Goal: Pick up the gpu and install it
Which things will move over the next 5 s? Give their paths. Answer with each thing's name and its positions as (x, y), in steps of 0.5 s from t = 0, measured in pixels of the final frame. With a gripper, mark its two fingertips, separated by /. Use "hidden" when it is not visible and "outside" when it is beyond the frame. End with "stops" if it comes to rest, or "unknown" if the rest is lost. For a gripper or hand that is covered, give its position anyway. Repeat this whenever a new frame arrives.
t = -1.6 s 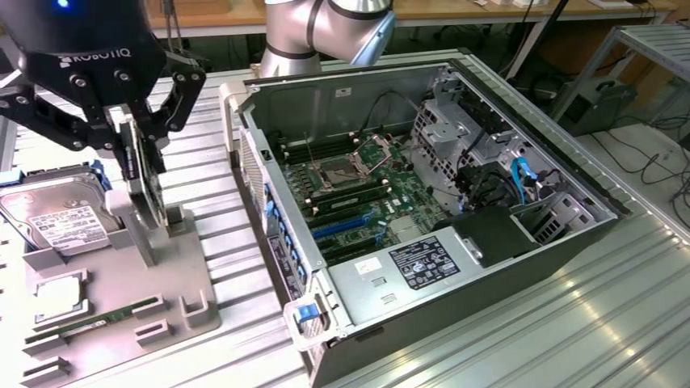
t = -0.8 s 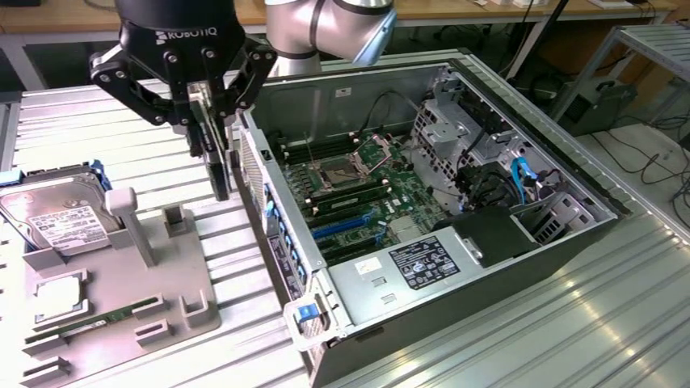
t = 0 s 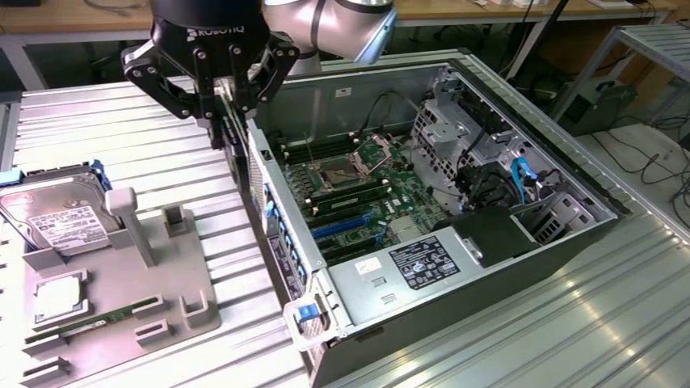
green graphics card with black fan: (231, 134) (240, 132) (250, 130) (260, 128) (269, 126) (278, 124) (286, 123) (295, 121) (304, 119) (313, 117) (321, 116)
gripper: (241, 137)/(222, 141) (251, 135)/(232, 139) (261, 133)/(243, 137) (268, 132)/(251, 136) (277, 130)/(259, 134) (285, 129)/(268, 132) (293, 127)/(276, 131) (302, 125)/(285, 129) (309, 124)/(293, 128) (317, 123)/(301, 126) (326, 121)/(311, 124)

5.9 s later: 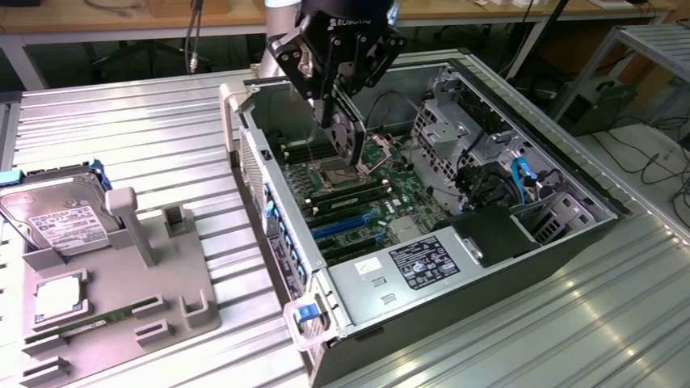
green graphics card with black fan: (336, 113) (346, 111) (354, 109) (360, 108) (364, 108) (372, 106) (380, 105) (387, 104) (395, 102) (401, 101) (409, 99)
gripper: (340, 118)/(325, 122) (349, 117)/(334, 120) (356, 115)/(342, 119) (364, 114)/(350, 117) (369, 113)/(355, 116) (376, 112)/(362, 115) (384, 110)/(371, 113) (391, 109)/(378, 112) (397, 108)/(385, 111) (403, 107)/(391, 110) (412, 106)/(400, 108)

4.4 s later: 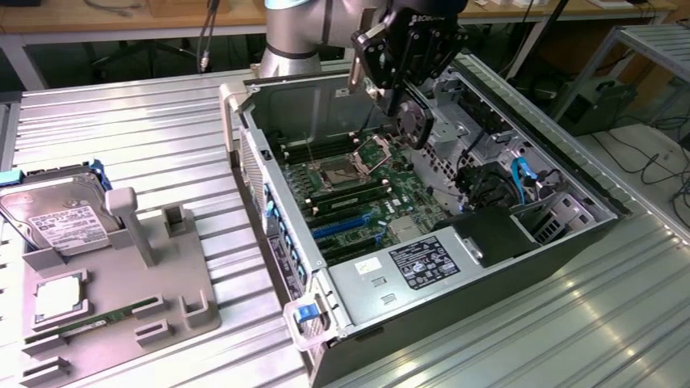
green graphics card with black fan: (399, 101) (407, 99) (413, 97) stops
gripper: (402, 107)/(389, 110) (410, 106)/(398, 109) (415, 104)/(403, 107) stops

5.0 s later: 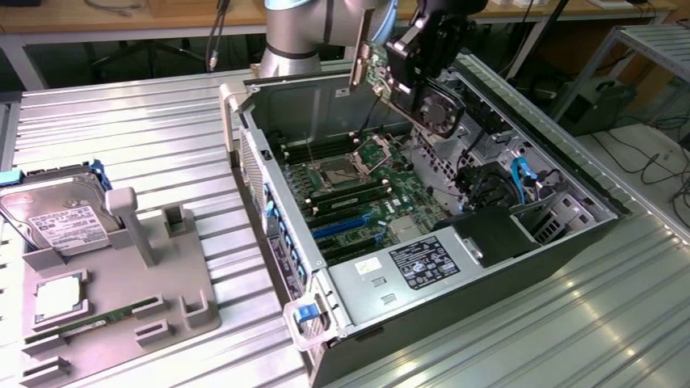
green graphics card with black fan: (414, 94) (412, 93) (410, 92) (407, 91) (405, 91) (404, 90) (402, 89) stops

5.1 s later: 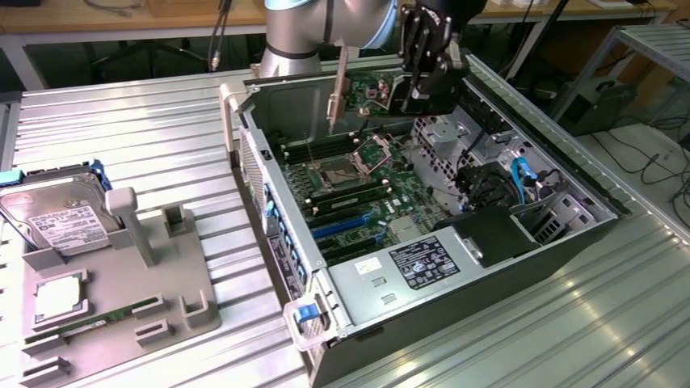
green graphics card with black fan: (398, 93) (396, 96) (395, 100) (393, 103) (392, 107) (390, 111) (388, 114) (386, 117) (383, 122) stops
gripper: (405, 100)/(410, 109) (403, 104)/(408, 113) (401, 107)/(407, 117) (398, 112)/(404, 122) (396, 114)/(401, 124) (394, 116)/(399, 125) (392, 117)/(399, 126) (390, 120)/(397, 129) (386, 123)/(392, 133) stops

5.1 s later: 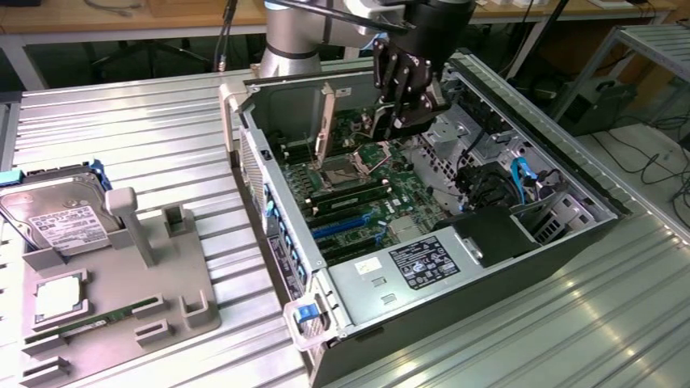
green graphics card with black fan: (381, 125) (380, 127) (379, 130) (379, 133) (378, 139) (375, 146) (373, 150) stops
gripper: (385, 125)/(391, 135) (386, 128)/(392, 138) (384, 131)/(391, 140) (383, 135)/(389, 144) (383, 141)/(390, 150) (380, 148)/(387, 158) (378, 154)/(384, 164) (377, 158)/(383, 167) stops

